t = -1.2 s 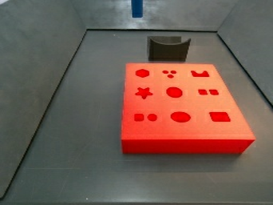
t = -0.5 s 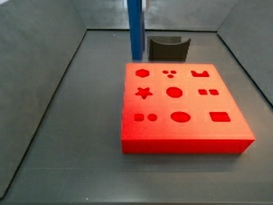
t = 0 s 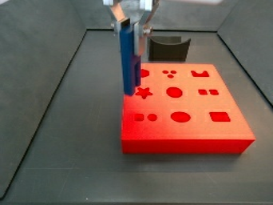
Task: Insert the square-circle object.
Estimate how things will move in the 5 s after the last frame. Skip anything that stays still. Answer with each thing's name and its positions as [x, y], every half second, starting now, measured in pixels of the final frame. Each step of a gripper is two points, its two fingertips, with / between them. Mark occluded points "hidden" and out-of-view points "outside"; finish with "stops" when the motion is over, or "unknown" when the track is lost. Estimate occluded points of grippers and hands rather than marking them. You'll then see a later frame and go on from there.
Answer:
blue square-circle peg: [130, 59] [128, 67] [145, 83] [158, 84] [156, 82] [155, 83] [154, 86] [152, 89] [149, 93] [146, 98] [150, 103]
gripper: [143, 53]/[120, 48] [138, 63]/[121, 55] [154, 81]/[138, 70] [168, 84]/[157, 72] [156, 83]/[151, 68] [156, 86]/[156, 71] [152, 92]/[152, 76] [152, 93]/[152, 78] [150, 95]/[150, 80] [146, 99]/[147, 84] [150, 103]/[150, 88]

